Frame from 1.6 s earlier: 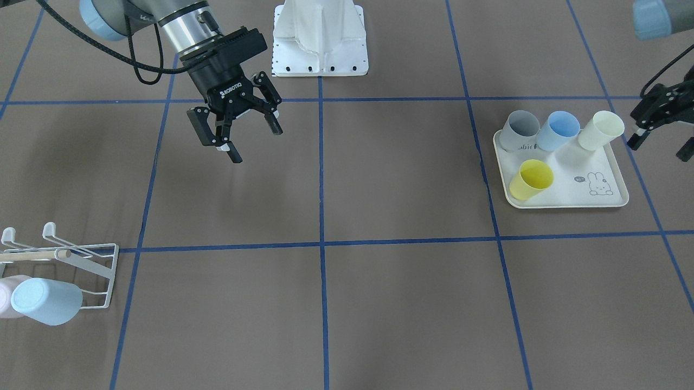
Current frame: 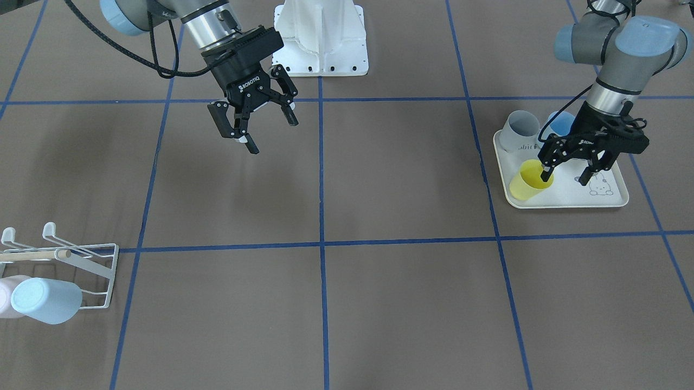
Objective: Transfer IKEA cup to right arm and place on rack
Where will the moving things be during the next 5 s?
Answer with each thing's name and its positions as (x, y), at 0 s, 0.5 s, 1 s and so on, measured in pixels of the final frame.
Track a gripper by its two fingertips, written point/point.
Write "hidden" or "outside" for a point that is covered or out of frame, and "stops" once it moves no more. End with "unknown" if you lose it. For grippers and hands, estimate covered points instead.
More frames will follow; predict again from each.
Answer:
yellow cup: (531, 180) (531, 180) (531, 180) (530, 180) (520, 162) (507, 142) (481, 121) (421, 100) (362, 79) (342, 78) (336, 83)
robot's left gripper: (582, 183)/(544, 179) (565, 184)/(546, 181) (555, 182)/(540, 180) (550, 180)/(546, 179) (549, 177)/(548, 177) (561, 164)/(560, 164) (500, 118)/(500, 118) (411, 82)/(410, 81) (372, 81)/(372, 81) (363, 83)/(362, 82) (356, 88)/(355, 88)
robot's right gripper: (293, 126)/(257, 151) (293, 126)/(257, 151) (292, 127)/(257, 152) (293, 126)/(258, 152) (295, 125)/(261, 150) (313, 116)/(281, 143) (327, 111)/(301, 141) (328, 102)/(308, 130) (332, 93)/(316, 121) stops

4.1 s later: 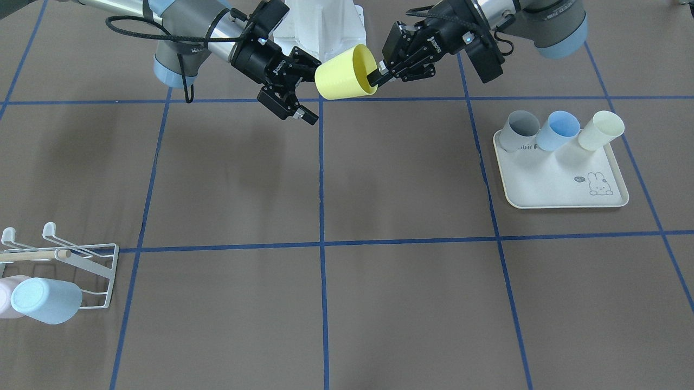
yellow cup: (346, 74) (340, 79) (335, 84) (334, 89) (334, 94) (332, 101) (309, 116) (239, 148) (168, 180) hidden hidden
robot's left gripper: (370, 83)/(370, 83) (360, 83)/(359, 83) (356, 90)/(355, 90) (357, 96)/(356, 96) (357, 97)/(356, 97) (364, 102)/(354, 94) (408, 122)/(380, 102) (494, 153)/(457, 137) (608, 159)/(562, 142) (640, 151)/(593, 133) (641, 151)/(594, 132)
robot's right gripper: (333, 92)/(317, 119) (333, 88)/(317, 116) (333, 88)/(317, 116) (334, 91)/(319, 116) (334, 94)/(320, 116) (332, 98)/(320, 118) (324, 112)/(310, 132) (284, 137)/(265, 155) (187, 172)/(165, 188) (28, 191)/(10, 209) outside

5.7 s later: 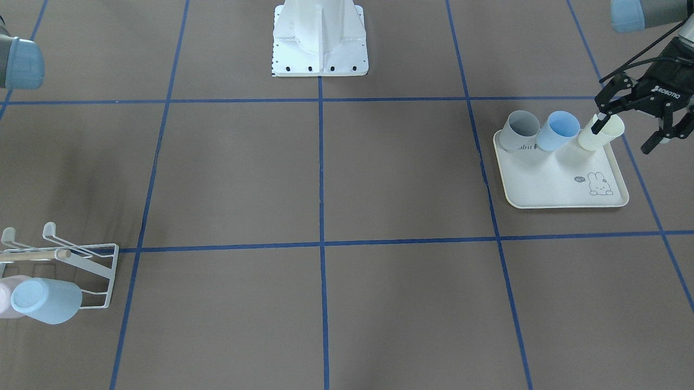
robot's right gripper: outside outside outside outside outside outside outside outside outside outside (32, 214)/outside

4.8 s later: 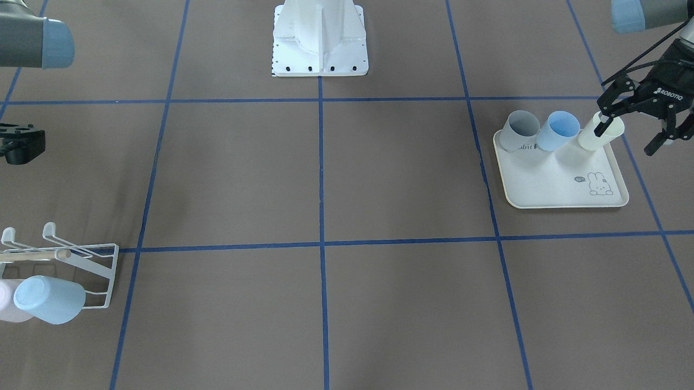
cream white cup: (601, 130) (601, 130) (601, 130) (601, 130) (601, 130) (600, 130) (613, 131) (657, 136) (644, 115) (605, 92) (481, 72)
robot's left gripper: (646, 153)/(599, 136) (659, 146)/(612, 131) (677, 130)/(632, 120) (677, 135)/(637, 126) (652, 136)/(615, 126) (633, 136)/(606, 127) (620, 134)/(619, 133) (678, 137)/(676, 136) outside (633, 92)/(633, 92) (518, 69)/(518, 69)
robot's right gripper: outside (126, 166)/(81, 197) (210, 126)/(173, 157) (216, 125)/(180, 155) (215, 125)/(179, 156) (214, 128)/(177, 157) (215, 128)/(178, 158) (222, 124)/(187, 155) (253, 111)/(224, 144) (278, 98)/(257, 134) (299, 82)/(280, 118)

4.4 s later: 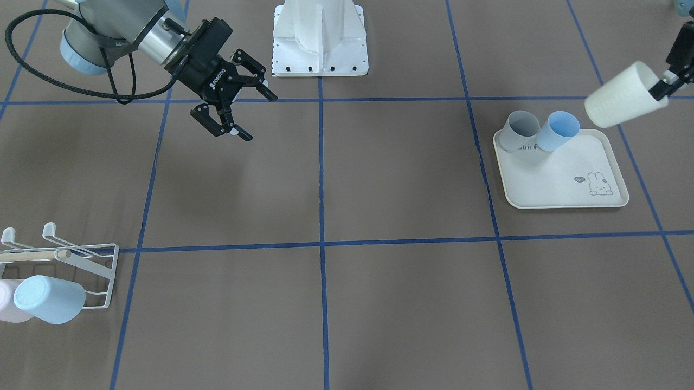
cream white cup: (626, 95) (502, 75) (404, 61) (370, 61) (336, 62) (331, 69) (327, 75) (327, 75) (327, 75) (300, 92) (242, 127)
robot's left gripper: (651, 99)/(651, 99) (539, 70)/(538, 70) (412, 70)/(411, 69) (377, 67)/(376, 67) (359, 72)/(358, 71) (352, 78)/(351, 78) (350, 83)/(349, 83) (349, 83)/(349, 82) (353, 85)/(344, 78) (389, 104)/(362, 82) (470, 132)/(433, 112)
robot's right gripper: (274, 101)/(252, 137) (296, 84)/(277, 119) (307, 78)/(291, 112) (318, 72)/(302, 106) (321, 69)/(305, 103) (323, 66)/(308, 100) (325, 65)/(310, 99) (326, 71)/(315, 98) (326, 72)/(316, 97) (316, 88)/(304, 112) (279, 133)/(263, 154)

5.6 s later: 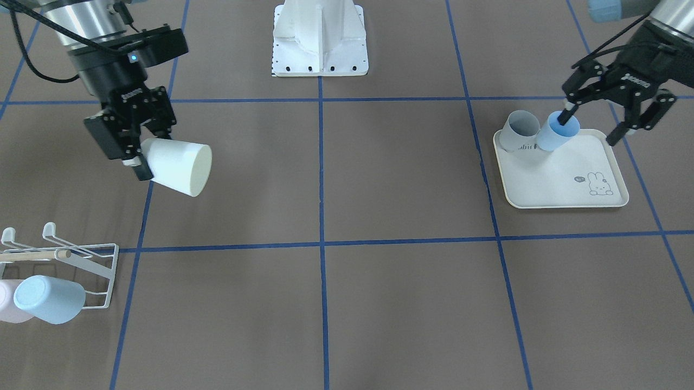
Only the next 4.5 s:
cream white cup: (177, 166) (54, 175) hidden hidden hidden (4, 224) (7, 228) (14, 231) (22, 234) (28, 238)
robot's left gripper: (606, 143)/(561, 124) (660, 138)/(611, 119) stops
robot's right gripper: (171, 159)/(149, 177) (6, 172)/outside outside outside outside outside outside outside outside outside

